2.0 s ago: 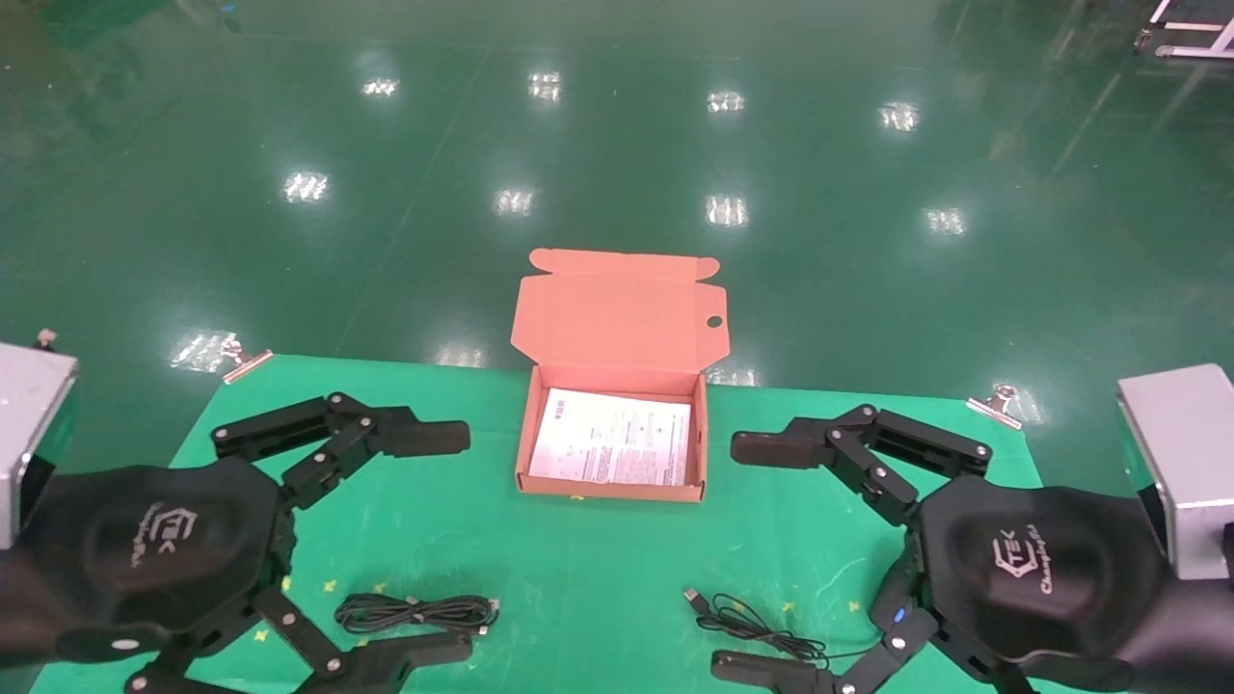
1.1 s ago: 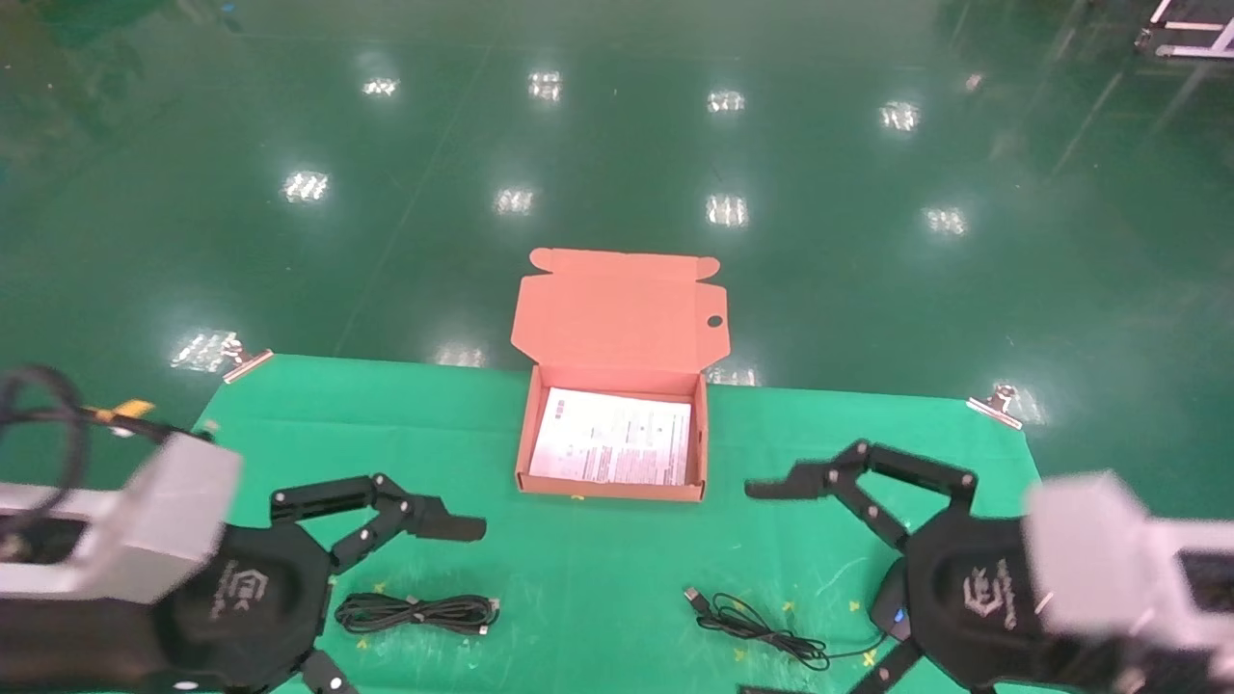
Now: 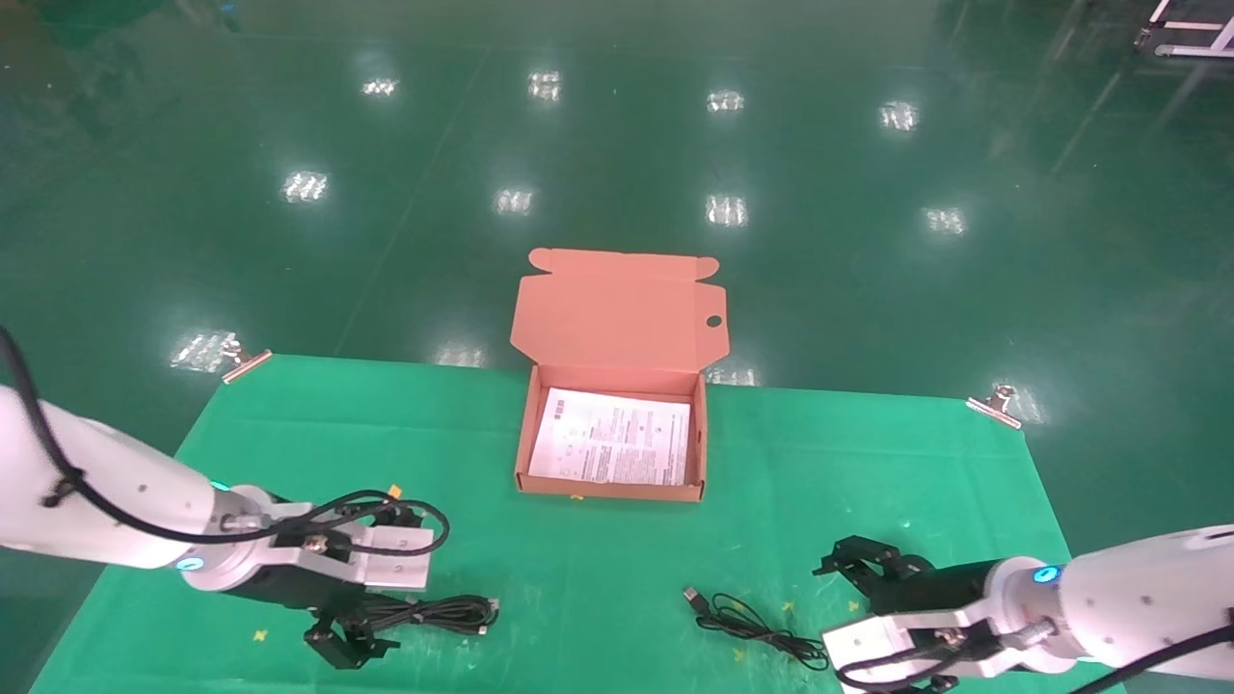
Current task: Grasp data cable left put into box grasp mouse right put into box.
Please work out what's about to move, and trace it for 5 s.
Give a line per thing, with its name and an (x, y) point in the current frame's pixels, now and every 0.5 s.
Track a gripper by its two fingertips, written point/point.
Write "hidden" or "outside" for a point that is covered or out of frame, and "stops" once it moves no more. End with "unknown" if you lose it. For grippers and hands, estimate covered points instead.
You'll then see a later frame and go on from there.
black coiled data cable: (416, 613) (416, 613) (416, 613) (416, 613) (417, 613) (418, 612) (406, 605) (369, 536) (361, 395) (408, 264) (414, 224)
black wired mouse: hidden hidden hidden hidden hidden hidden hidden (872, 532) (792, 357) (759, 274) (681, 286)
robot's left gripper: (392, 658)/(410, 573) (399, 664)/(407, 585) (407, 652)/(410, 578) (411, 648)/(414, 583) (415, 638)/(417, 595) (418, 625)/(419, 609) (415, 622)/(415, 616) (374, 560)/(374, 555) (361, 397)/(361, 391) (407, 264)/(407, 259) (420, 204)/(420, 198)
robot's right gripper: (858, 674)/(822, 591) (814, 680)/(795, 599) (793, 666)/(780, 589) (792, 663)/(780, 594) (787, 653)/(779, 607) (782, 639)/(780, 622) (781, 630)/(781, 625) (803, 523)/(803, 519) (818, 264)/(819, 259) (702, 127)/(704, 122) (615, 118)/(617, 113)

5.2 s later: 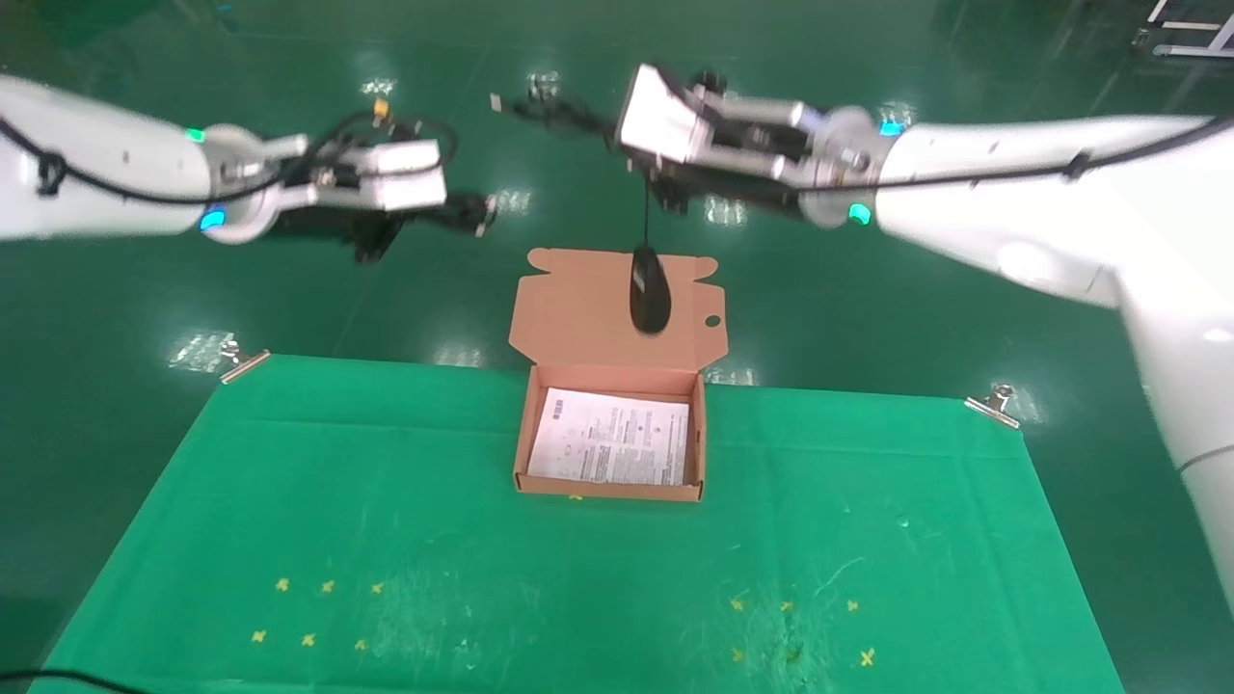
black coiled data cable: (416, 208) (377, 256) (353, 285) (353, 285) (389, 298) (480, 330) (592, 387) (600, 415) (605, 431) stops
black wired mouse: (650, 291) (622, 375) (602, 431) (592, 444) (591, 454) (602, 463) stops
robot's left gripper: (409, 215)/(409, 210) (345, 285)/(344, 280) (331, 294)/(331, 289) (331, 294)/(330, 290) (339, 299)/(338, 295) (475, 339)/(475, 335) (587, 394)/(587, 390) (604, 418)/(604, 414) (590, 382)/(589, 368) (565, 331)/(558, 289) (572, 402)/(550, 337)
robot's right gripper: (611, 138)/(612, 133) (592, 260)/(593, 255) (583, 361)/(584, 357) (602, 398)/(603, 394) (606, 396)/(608, 389) (697, 345)/(709, 314) (812, 342)/(840, 278) (826, 355)/(856, 280) (833, 332)/(866, 255) (845, 296)/(880, 213) (795, 382)/(830, 302)

